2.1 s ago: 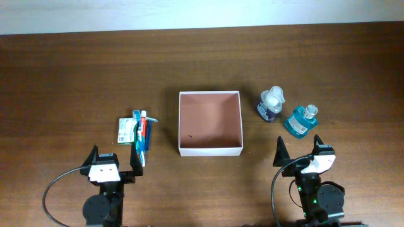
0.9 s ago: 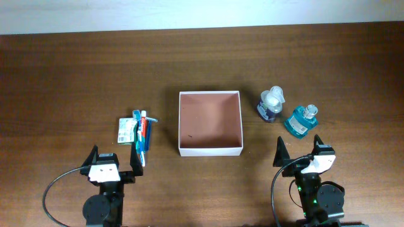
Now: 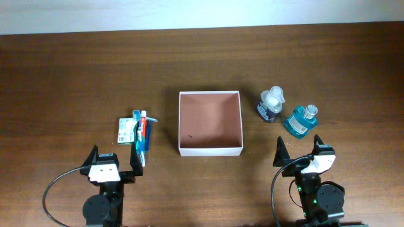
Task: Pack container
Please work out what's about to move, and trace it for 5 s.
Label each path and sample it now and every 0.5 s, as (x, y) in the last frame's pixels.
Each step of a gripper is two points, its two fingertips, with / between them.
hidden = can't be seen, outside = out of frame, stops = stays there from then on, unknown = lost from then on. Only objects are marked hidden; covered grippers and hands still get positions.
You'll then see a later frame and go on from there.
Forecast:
robot's right gripper: (280, 138)/(311, 137) (280, 138)/(311, 137) (283, 135)/(313, 134) (306, 121)/(343, 120) (309, 103)/(353, 107) (317, 101)/(358, 103) (307, 107)/(333, 103) (299, 108)/(321, 104) (295, 120)/(312, 116) (299, 122)/(316, 118) (299, 119)/(315, 115)

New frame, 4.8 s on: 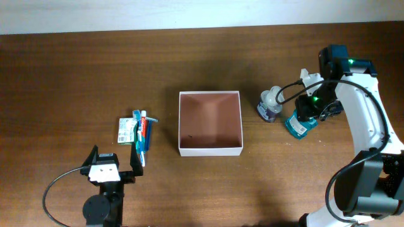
teal mouthwash bottle: (301, 122) (301, 122) (301, 122) (301, 122) (301, 122) (302, 123) (305, 118) (292, 112) (265, 100) (242, 90) (236, 94)
robot's right gripper: (299, 119)/(316, 115) (297, 119)/(313, 113) (298, 119)/(310, 114) (296, 120)/(311, 114) (297, 121)/(308, 116) (299, 120)/(306, 118) (309, 113)/(317, 111) (302, 102)/(310, 103) (251, 87)/(259, 87) (241, 85)/(249, 85) (228, 92)/(237, 91)

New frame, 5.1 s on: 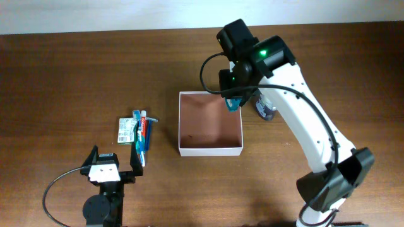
teal mouthwash bottle: (235, 95) (231, 96) (231, 98) (231, 100) (232, 103) (232, 100) (232, 100) (231, 100) (231, 100) (231, 100) (231, 106)
robot's right gripper: (229, 91)/(237, 91) (226, 91)/(234, 90) (227, 93)/(235, 93) (226, 93)/(234, 93) (225, 96)/(233, 96) (225, 94)/(233, 93) (224, 94)/(232, 93) (224, 94)/(231, 93) (223, 94)/(231, 93) stops

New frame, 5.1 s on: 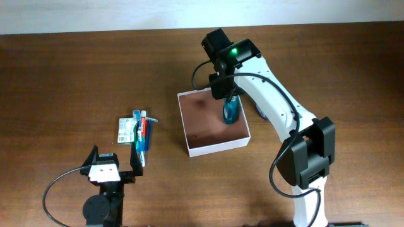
teal mouthwash bottle: (230, 108) (231, 108) (231, 108) (230, 103) (234, 98) stops
robot's right gripper: (220, 94)/(233, 91) (224, 101)/(238, 98) (224, 100)/(233, 98) (223, 95)/(231, 94) (230, 87)/(238, 86) (226, 86)/(234, 84) (221, 87)/(238, 84) (223, 57)/(244, 53) (279, 67)/(300, 67) (265, 91)/(283, 88) (264, 92)/(278, 89)

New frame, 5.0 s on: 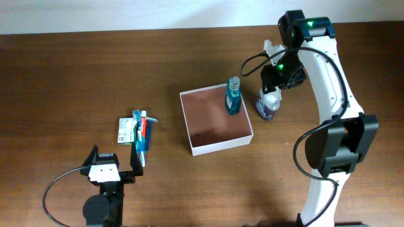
purple soap pump bottle: (268, 103) (268, 103) (270, 102) (269, 100) (256, 98) (243, 96) (241, 102) (241, 111) (235, 113) (239, 112) (240, 113)
robot's right gripper: (264, 92)/(278, 89) (267, 92)/(275, 90) (268, 92)/(274, 90) (273, 87)/(279, 87) (275, 70)/(282, 70) (241, 82)/(248, 80) (241, 103)/(247, 101) (240, 99)/(246, 97) (227, 101)/(234, 99) (233, 99)/(240, 98) (230, 106)/(237, 105)

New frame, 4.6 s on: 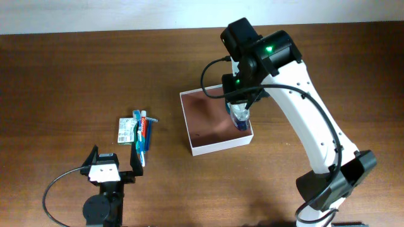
purple soap pump bottle: (240, 112) (239, 114) (240, 118) stops
robot's right gripper: (233, 99)/(240, 99) (230, 104)/(237, 104) (231, 104)/(238, 104) (231, 107)/(238, 106) (230, 107)/(241, 105) (234, 110)/(243, 109) (235, 107)/(244, 105) (234, 105)/(243, 102) (235, 104)/(244, 102) (235, 104)/(246, 101) (232, 110)/(247, 106)

